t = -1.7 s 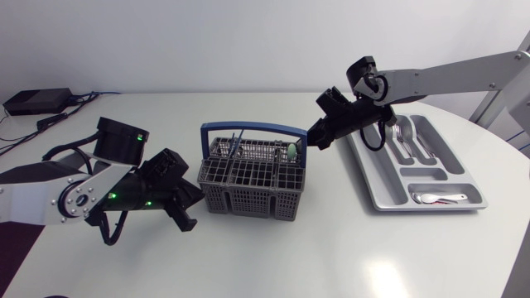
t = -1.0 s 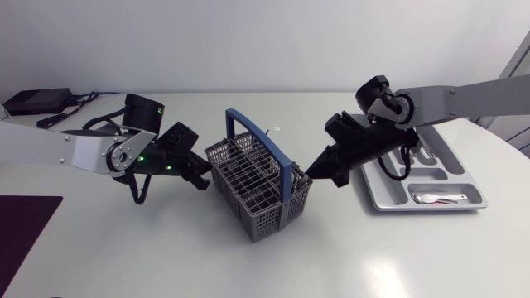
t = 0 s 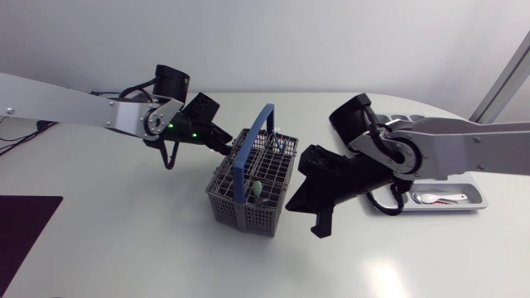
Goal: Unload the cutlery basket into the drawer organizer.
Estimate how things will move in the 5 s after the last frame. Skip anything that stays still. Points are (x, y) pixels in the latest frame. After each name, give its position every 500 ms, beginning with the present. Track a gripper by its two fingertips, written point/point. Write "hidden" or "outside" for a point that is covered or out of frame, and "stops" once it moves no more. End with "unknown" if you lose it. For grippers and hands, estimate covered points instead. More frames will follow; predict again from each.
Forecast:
metal teaspoon: (262, 207) hidden hidden hidden hidden hidden hidden hidden (254, 195) (260, 163) (272, 142)
robot's left gripper: (227, 140)/(230, 142) (207, 146)/(216, 160) (250, 188)/(256, 209) (256, 193)/(262, 215) (264, 194)/(268, 208) (262, 203)/(264, 208) (263, 204)/(264, 207) (262, 200)/(262, 202) (254, 174)/(255, 176) (253, 132)/(254, 134) (260, 128)/(262, 130)
robot's right gripper: (288, 210)/(288, 210) (316, 218)/(321, 200) (319, 224)/(325, 203) (327, 225)/(333, 204) (329, 224)/(334, 202) (329, 224)/(335, 202) (329, 226)/(335, 204) (329, 227)/(335, 205) (329, 230)/(335, 208) (332, 221)/(338, 197) (341, 196)/(354, 171)

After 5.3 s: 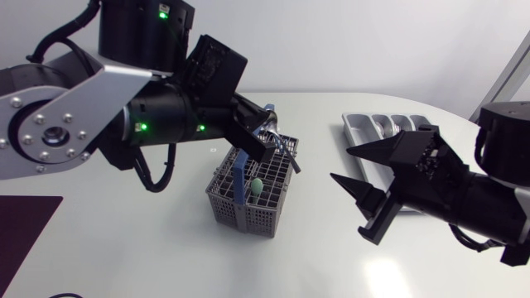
metal teaspoon: (282, 144) (296, 152) (297, 151) (298, 151) (302, 151) (323, 153) (361, 163) (413, 181) (435, 190) (440, 191) (437, 196)
robot's left gripper: (268, 121)/(270, 123) (282, 133)/(284, 134) (283, 131)/(284, 132) (283, 131)/(284, 132) (282, 133)/(284, 134) (270, 115)/(293, 125) (248, 108)/(275, 124) (250, 119)/(270, 146) (258, 129)/(274, 160) (266, 141)/(276, 177) (266, 157)/(266, 196)
robot's right gripper: (328, 177)/(346, 152) (305, 175)/(322, 154) (291, 158)/(304, 143) (289, 150)/(295, 143) (292, 148)/(292, 147) (294, 160)/(294, 160) (362, 159)/(362, 159) (403, 186)/(403, 186) (426, 200)/(426, 200) (433, 196)/(433, 196) (431, 200)/(431, 194)

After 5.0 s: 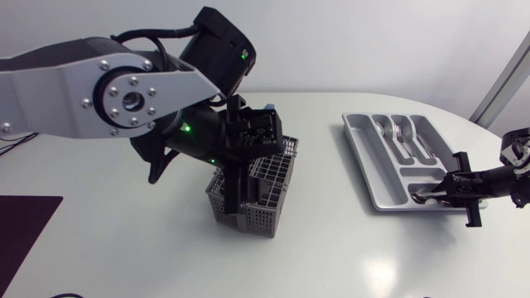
mint green spoon: hidden hidden (239, 196) (239, 197) (238, 197) (238, 197) (238, 197) (238, 197) (239, 195) (240, 191) (244, 180)
robot's left gripper: (266, 157)/(266, 196) (260, 165)/(259, 204) (250, 156)/(252, 197) (228, 144)/(236, 195) (185, 165)/(195, 212) (185, 176)/(196, 218) (184, 175)/(197, 216) (184, 175)/(197, 217) (184, 176)/(197, 217) stops
robot's right gripper: (431, 200)/(431, 194) (428, 196)/(427, 175) (379, 188)/(384, 163) (318, 186)/(328, 165) (253, 191)/(269, 176) (235, 192)/(251, 180) (231, 191)/(240, 185) (232, 190)/(235, 188) (234, 191)/(234, 191) (236, 179)/(236, 179) (244, 172)/(244, 172)

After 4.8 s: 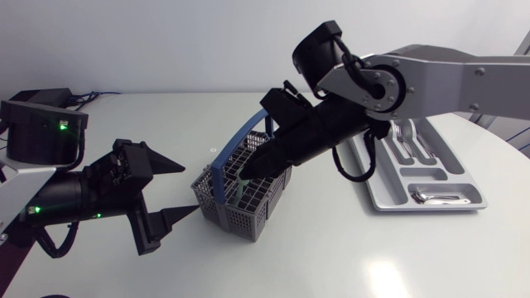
gray cutlery basket with blue handle: (244, 181) (244, 181) (244, 181) (244, 181) (244, 181) (244, 181) (244, 181) (244, 181) (241, 179) (236, 175) (234, 173)
mint green spoon: (240, 186) (249, 170) (312, 175) (375, 181) (437, 187) (438, 192) (439, 196) stops
blue chopstick: hidden hidden hidden hidden (272, 150) (272, 150) (272, 150) (272, 150) (270, 152) (265, 154) (263, 156)
robot's left gripper: (186, 175)/(199, 216) (189, 176)/(202, 216) (189, 176)/(202, 216) (191, 178)/(204, 218) (191, 178)/(204, 218) (191, 178)/(205, 218) (196, 180)/(211, 220) (197, 173)/(215, 209) (200, 167)/(219, 201) (187, 160)/(206, 187) (181, 154)/(200, 181)
robot's right gripper: (241, 178)/(241, 178) (255, 156)/(255, 156) (359, 128)/(359, 128) (429, 163)/(429, 163) (435, 182)/(435, 182) (424, 192)/(431, 190) (387, 168)/(414, 156) (318, 143)/(340, 137) (284, 147)/(304, 146) (288, 164)/(308, 164) (293, 161)/(314, 159)

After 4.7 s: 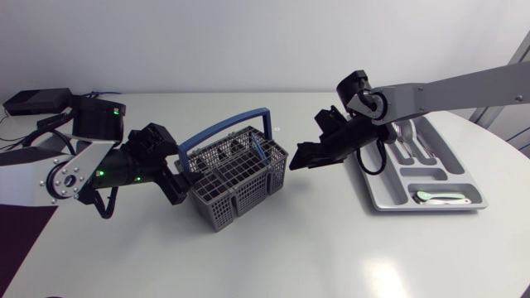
gray cutlery basket with blue handle: (234, 173) (234, 173) (234, 172) (241, 172) (247, 172) stops
blue chopstick: (265, 161) (265, 161) (264, 161) (271, 167) (274, 176) stops
blue chopstick: (263, 156) (263, 156) (263, 156) (271, 161) (276, 169) stops
robot's left gripper: (185, 155)/(204, 182) (172, 146)/(193, 176) (159, 159)/(179, 185) (177, 161)/(194, 185) (187, 149)/(204, 171) (165, 125)/(187, 149) (215, 129)/(236, 162) (242, 136)/(264, 165) (241, 140)/(268, 167) (243, 154)/(267, 170) (251, 160)/(265, 169)
robot's right gripper: (289, 170)/(309, 169) (291, 151)/(310, 150) (288, 146)/(290, 146) (284, 161)/(285, 161) (297, 177)/(298, 177) (312, 176)/(320, 175) (331, 178)/(348, 174) (333, 181)/(350, 177) (339, 183)/(355, 179) (342, 186)/(358, 182) (344, 187)/(361, 182)

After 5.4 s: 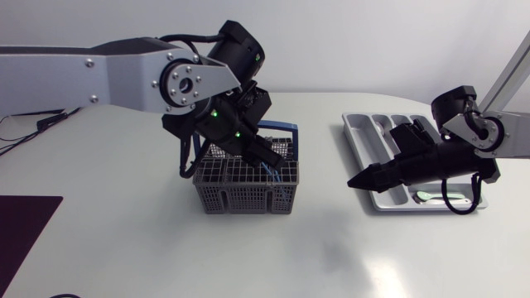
blue chopstick: (272, 178) (272, 178) (270, 171) (264, 155) (260, 130) (290, 155) (316, 187) (318, 198) (320, 205) (353, 189) (385, 165)
robot's left gripper: (256, 161)/(263, 165) (261, 165)/(263, 166) (262, 160)/(262, 160) (244, 132)/(245, 132) (232, 105)/(233, 105) (276, 131)/(276, 131) (301, 163)/(302, 164) (300, 172)/(301, 172) (293, 160)/(306, 168) (258, 112)/(290, 122) (253, 134)/(280, 156)
robot's right gripper: (347, 186)/(363, 182) (347, 189)/(363, 184) (347, 189)/(363, 184) (348, 185)/(364, 180) (346, 184)/(364, 161) (328, 219)/(347, 168) (313, 218)/(323, 186) (313, 208)/(315, 202) (315, 213)/(315, 212) (357, 194)/(357, 194) (386, 162)/(386, 161)

